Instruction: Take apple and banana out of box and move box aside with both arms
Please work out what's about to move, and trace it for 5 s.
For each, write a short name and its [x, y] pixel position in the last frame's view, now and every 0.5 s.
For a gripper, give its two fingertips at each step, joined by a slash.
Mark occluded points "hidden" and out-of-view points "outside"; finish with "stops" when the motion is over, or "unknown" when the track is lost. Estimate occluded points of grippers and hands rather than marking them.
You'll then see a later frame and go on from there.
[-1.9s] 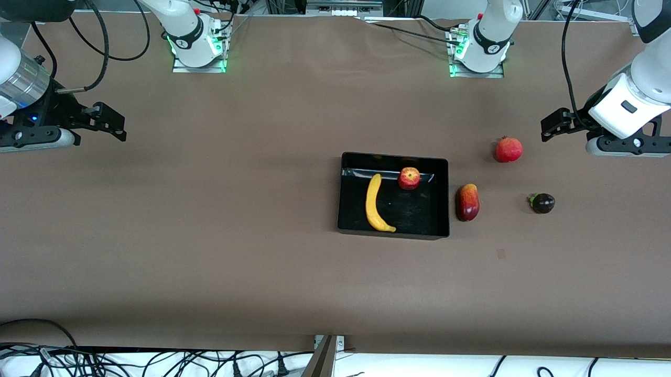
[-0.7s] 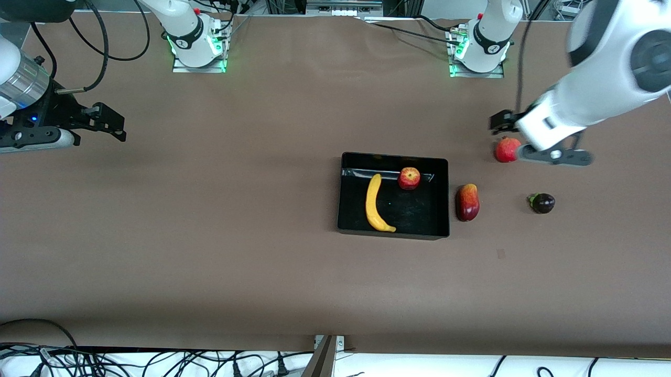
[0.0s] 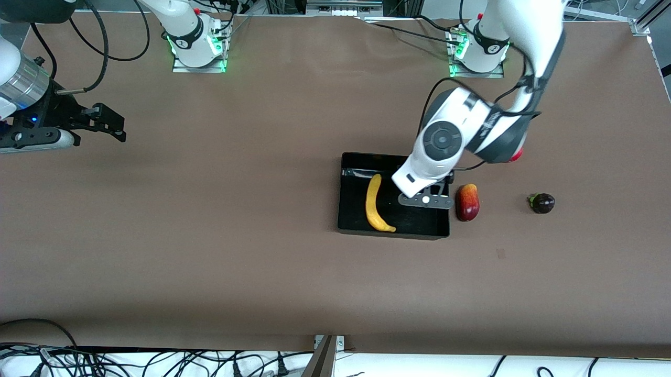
robot's left gripper: [404, 180]/[435, 182] [396, 179]/[423, 180] [397, 177]/[416, 177] [417, 178]/[437, 177] [468, 169]/[491, 170] [486, 161]/[507, 164] [467, 158]/[486, 162] [474, 162]/[504, 168] [431, 175]/[463, 179] [363, 185]/[391, 188] [356, 185]/[382, 188]
robot's right gripper: [80, 143]/[122, 140] [80, 144]/[122, 140] [80, 144]/[122, 140] [80, 144]/[122, 140] [79, 145]/[120, 141] [77, 147]/[119, 143] [77, 148]/[119, 144] [77, 148]/[119, 144] [77, 148]/[119, 145] [77, 150]/[119, 147] [89, 156]/[130, 152]

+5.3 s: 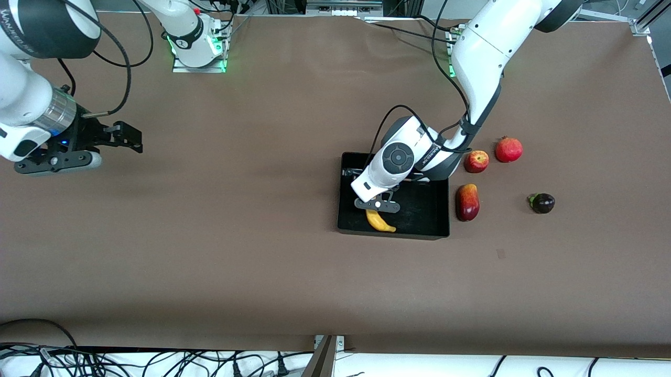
yellow banana: [375, 205] [387, 203] [443, 207] [493, 215] [514, 223] stops
black rectangular box: [393, 196] [393, 196] [393, 197] [393, 198] [393, 198] [386, 200] [371, 205] [356, 210] [279, 221] [213, 220] [199, 211]
robot's left gripper: [357, 186]/[382, 189] [369, 191]/[380, 193] [415, 195]/[427, 195] [495, 198]/[507, 200] [504, 206]/[517, 211] [500, 202]/[527, 213] [537, 181]/[572, 193] [553, 167]/[596, 169] [565, 151]/[609, 150] [562, 146]/[606, 145] [561, 145]/[605, 143]
robot's right gripper: [99, 156]/[138, 151] [109, 154]/[148, 147] [153, 165]/[189, 157] [237, 172]/[270, 169] [315, 171]/[344, 172] [335, 174]/[353, 175] [345, 178]/[345, 178] [317, 185]/[318, 185] [220, 206]/[221, 206] [154, 208]/[155, 208] [152, 191]/[153, 191]

